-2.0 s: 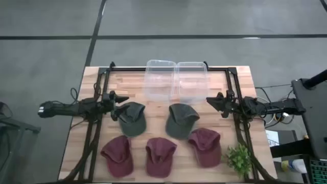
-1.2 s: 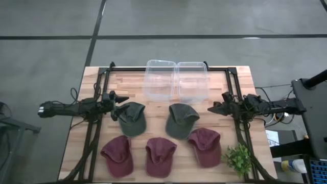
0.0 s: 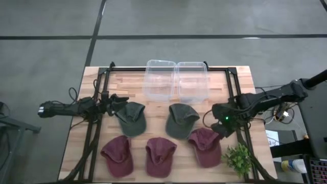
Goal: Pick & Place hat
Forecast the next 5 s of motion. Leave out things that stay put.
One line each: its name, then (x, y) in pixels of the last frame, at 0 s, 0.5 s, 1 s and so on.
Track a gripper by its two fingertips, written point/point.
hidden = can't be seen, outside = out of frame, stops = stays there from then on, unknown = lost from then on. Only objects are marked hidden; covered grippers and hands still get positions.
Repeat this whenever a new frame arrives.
maroon cap: (205, 147) (205, 147) (205, 149) (204, 152) (202, 151) (201, 145) (201, 131) (200, 112) (201, 86) (197, 68) (192, 70)
robot's right gripper: (221, 140)/(226, 138) (218, 146)/(223, 142) (217, 150)/(222, 147) (216, 149)/(217, 149) (216, 148)/(216, 148) (216, 142)/(216, 142) (218, 140)/(218, 140) (213, 123)/(213, 123) (213, 94)/(213, 94) (211, 75)/(211, 75) (203, 76)/(203, 76)

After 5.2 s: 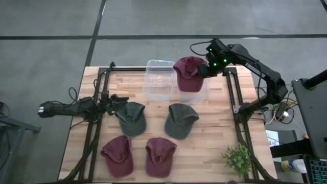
maroon cap: (190, 74) (190, 78) (190, 82) (189, 84) stops
robot's right gripper: (202, 78)/(202, 78) (202, 83)/(202, 83) (200, 84)/(201, 84) (201, 85)/(205, 85) (197, 83)/(199, 82) (191, 95)/(193, 93) (188, 108)/(191, 106) (189, 126)/(193, 125) (190, 142)/(195, 141) (191, 138)/(196, 138) (190, 132)/(195, 133)

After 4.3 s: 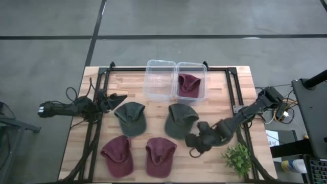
dark green cap: (181, 121) (181, 121) (181, 121) (181, 121) (178, 122) (173, 125) (170, 122) (165, 103) (161, 74) (161, 53) (156, 58)
robot's right gripper: (192, 143)/(198, 143) (192, 135)/(198, 136) (189, 129)/(194, 130) (186, 130)/(190, 131) (185, 131)/(185, 131) (185, 132)/(185, 132) (184, 131)/(184, 131) (177, 115)/(177, 115) (174, 86)/(174, 86) (172, 67)/(172, 67) (167, 67)/(167, 67)

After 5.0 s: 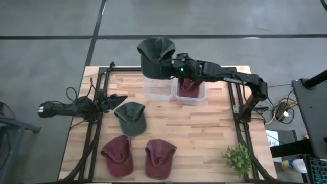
dark green cap: (156, 58) (156, 66) (155, 74) (155, 77) (154, 79) (154, 80) stops
robot's left gripper: (127, 97)/(125, 99) (127, 97)/(124, 99) (127, 97)/(124, 99) (127, 96)/(124, 99) (127, 96)/(124, 99) (127, 96)/(124, 99) (127, 97)/(125, 99) (127, 96)/(123, 97) (124, 93)/(118, 90) (117, 78)/(118, 79) (116, 75)/(115, 72)
robot's right gripper: (167, 67)/(167, 67) (165, 78)/(165, 78) (165, 81)/(166, 81) (164, 84)/(164, 84) (160, 84)/(164, 84) (160, 78)/(165, 78) (157, 74)/(161, 72) (157, 74)/(157, 74) (157, 87)/(157, 87) (159, 98)/(159, 98) (160, 99)/(160, 99)

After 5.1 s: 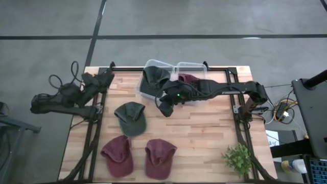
robot's left gripper: (117, 75)/(115, 72) (129, 74)/(127, 71) (144, 69)/(145, 68) (154, 69)/(155, 70) (158, 73)/(158, 73) (158, 78)/(158, 78) (158, 82)/(158, 82) (158, 83)/(158, 83) (159, 81)/(159, 81) (161, 79)/(161, 79) (147, 79)/(147, 79)
robot's right gripper: (160, 100)/(160, 100) (163, 97)/(163, 97) (171, 98)/(171, 98) (178, 102)/(178, 102) (179, 102)/(179, 102) (179, 102)/(179, 102) (179, 101)/(179, 101) (179, 101)/(179, 101) (179, 101)/(179, 101) (179, 100)/(179, 100) (179, 98)/(179, 97)

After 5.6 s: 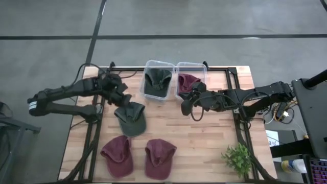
dark green cap: (131, 119) (131, 119) (131, 119) (131, 119) (131, 119) (133, 119) (133, 120) (136, 108) (144, 90) (152, 82) (157, 77)
robot's left gripper: (133, 106)/(134, 106) (121, 120)/(124, 120) (118, 124)/(122, 124) (120, 128)/(124, 128) (122, 125)/(126, 125) (124, 123)/(125, 123) (124, 121)/(124, 121) (122, 114)/(123, 114) (133, 93)/(133, 93) (141, 74)/(142, 74) (146, 76)/(146, 77)
robot's right gripper: (179, 94)/(179, 94) (179, 93)/(179, 93) (180, 93)/(180, 93) (181, 91)/(181, 91) (181, 89)/(181, 89) stops

